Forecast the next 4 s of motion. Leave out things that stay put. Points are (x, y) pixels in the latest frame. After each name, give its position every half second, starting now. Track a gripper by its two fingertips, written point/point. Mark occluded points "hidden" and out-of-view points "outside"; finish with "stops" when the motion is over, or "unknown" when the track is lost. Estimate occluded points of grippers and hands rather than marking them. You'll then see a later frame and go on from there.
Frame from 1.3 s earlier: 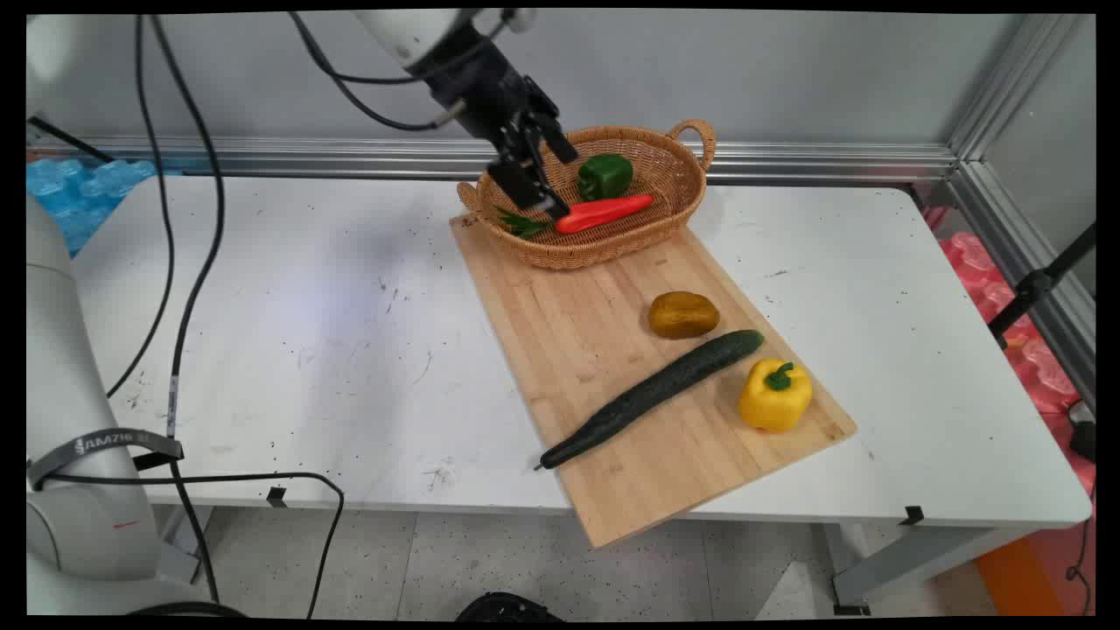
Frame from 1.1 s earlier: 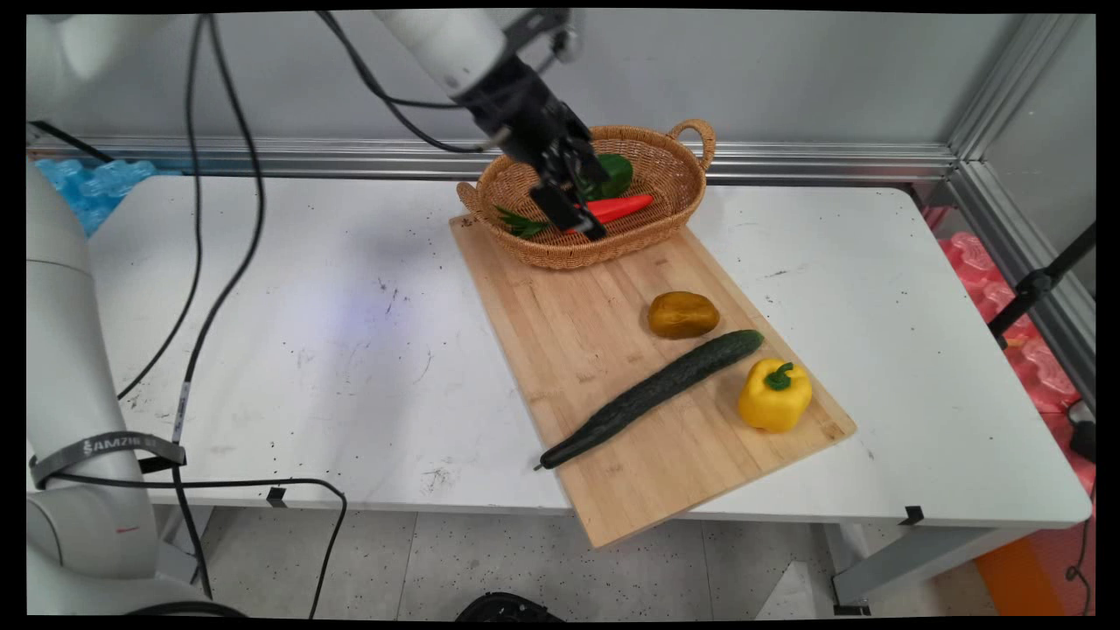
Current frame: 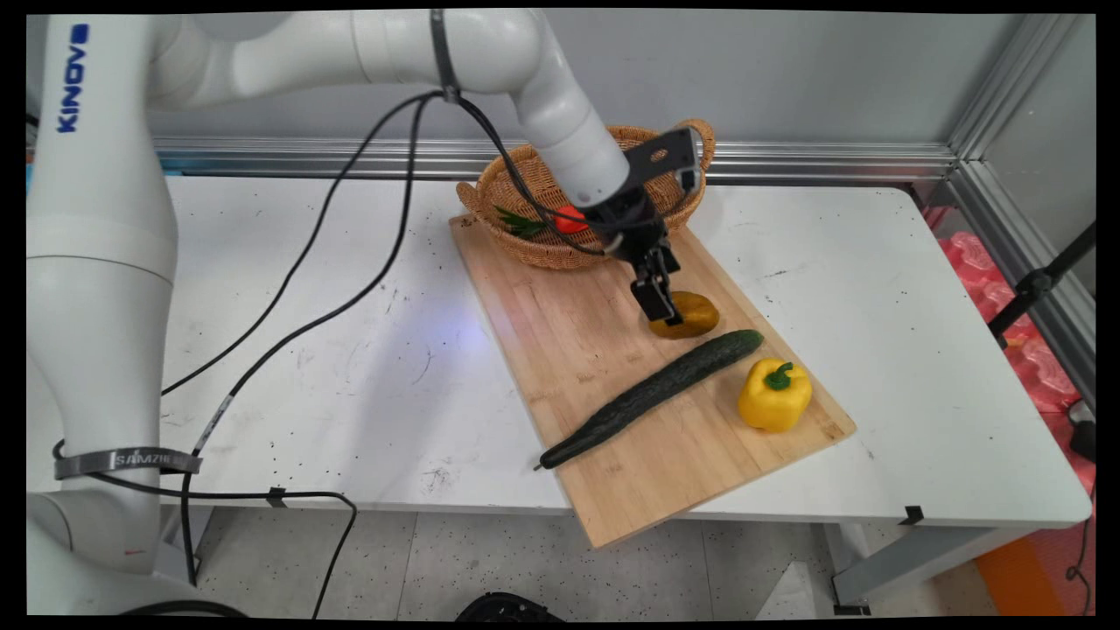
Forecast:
brown kiwi fruit: (683, 315) (684, 314) (679, 288) (662, 245) (613, 176) (540, 114) (532, 121) (541, 163) (549, 198)
robot gripper: (675, 322)/(675, 270) (683, 331)/(680, 288) (679, 309)/(677, 269) (662, 265)/(662, 228) (617, 194)/(617, 160) (552, 130)/(554, 102) (543, 135)/(545, 107) (551, 175)/(552, 147) (558, 208)/(558, 180)

